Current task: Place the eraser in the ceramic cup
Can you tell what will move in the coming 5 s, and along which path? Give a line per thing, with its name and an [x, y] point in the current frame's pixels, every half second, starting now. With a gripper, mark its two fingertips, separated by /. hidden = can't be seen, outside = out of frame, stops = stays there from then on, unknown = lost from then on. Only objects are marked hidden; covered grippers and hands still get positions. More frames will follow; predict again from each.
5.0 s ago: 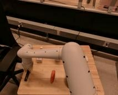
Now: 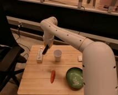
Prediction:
black eraser: [46, 50] [46, 49] [47, 49] [48, 49] [49, 49] [50, 49] [51, 49] [52, 49] [53, 49] [54, 49] [55, 49]
robot gripper: [45, 47]/[50, 48] [46, 46]/[51, 48] [47, 46]/[52, 48] [47, 46]/[53, 48] [48, 46]/[54, 48] [49, 46]/[55, 48] [50, 46]/[56, 48] [51, 46]/[56, 48] [52, 46]/[57, 47] [53, 46]/[58, 47] [54, 46]/[59, 47]

